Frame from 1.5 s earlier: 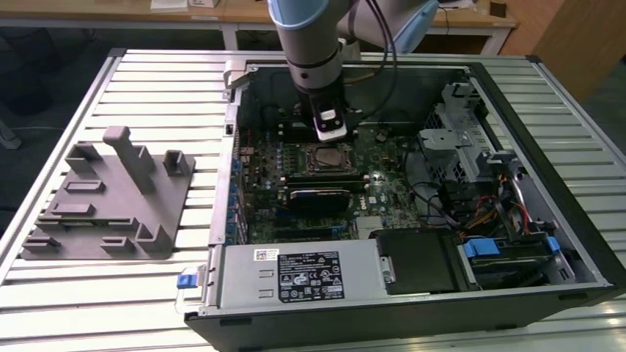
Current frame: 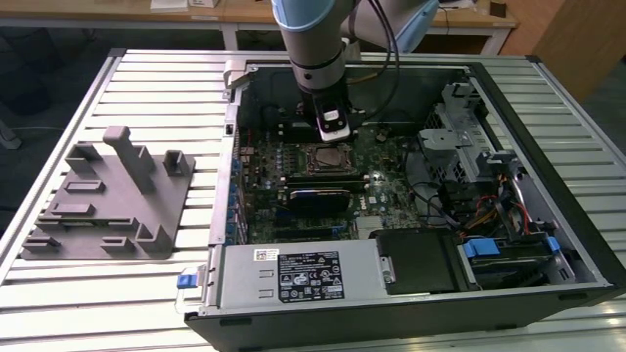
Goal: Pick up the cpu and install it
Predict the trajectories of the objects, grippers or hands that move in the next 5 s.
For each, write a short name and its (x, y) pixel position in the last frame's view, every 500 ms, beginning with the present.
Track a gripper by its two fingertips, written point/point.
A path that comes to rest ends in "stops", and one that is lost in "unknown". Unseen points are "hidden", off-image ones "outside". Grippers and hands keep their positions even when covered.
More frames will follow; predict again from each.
gripper: (335, 140)/(334, 140) (335, 140)/(335, 139) (335, 138)/(335, 138) (336, 136)/(335, 136) (336, 136)/(335, 136) (335, 138)/(334, 138) (331, 142)/(331, 142) (328, 146)/(328, 146) (327, 150)/(327, 150) stops

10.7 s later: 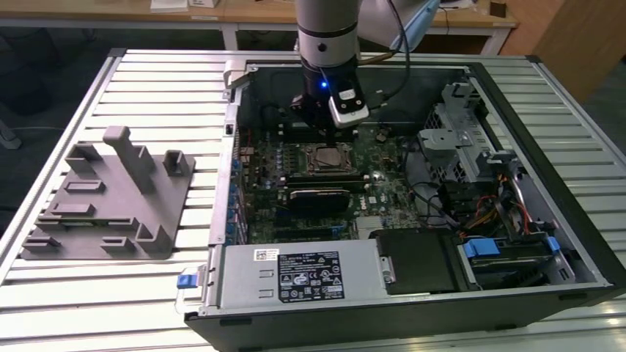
gripper: (331, 143)/(331, 143) (331, 143)/(331, 143) (331, 144)/(331, 144) (332, 147)/(331, 147) (332, 150)/(332, 150) (333, 154)/(332, 154) (333, 158)/(333, 158) (333, 161)/(332, 161) (331, 163)/(331, 163) stops

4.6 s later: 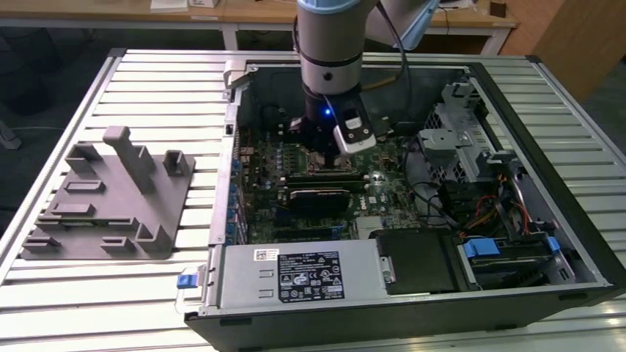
gripper: (329, 164)/(328, 164) (327, 165)/(327, 165) (326, 166)/(326, 166) (325, 168)/(325, 168) (324, 169)/(324, 169) (323, 171)/(322, 171) stops

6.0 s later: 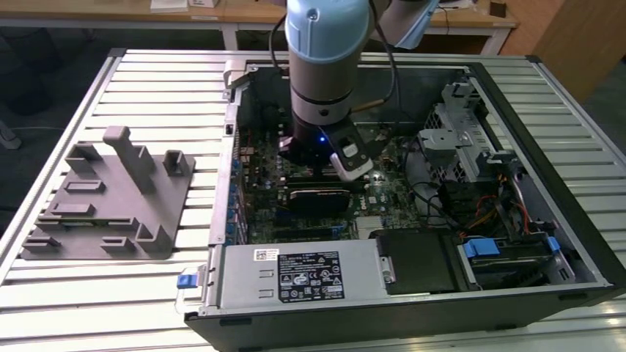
gripper: (316, 172)/(316, 172) (316, 173)/(316, 173) (314, 173)/(314, 173) (310, 173)/(309, 173) (306, 173)/(306, 173) stops

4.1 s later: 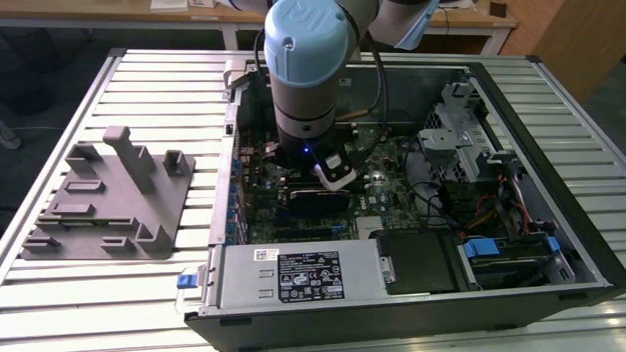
gripper: (304, 173)/(304, 173) (304, 173)/(304, 173) (304, 173)/(303, 173) (303, 174)/(303, 174) (303, 173)/(303, 173) (303, 173)/(303, 173) (303, 171)/(303, 171) (304, 166)/(303, 166) (304, 160)/(303, 160) (305, 161)/(305, 161) (310, 160)/(310, 160)

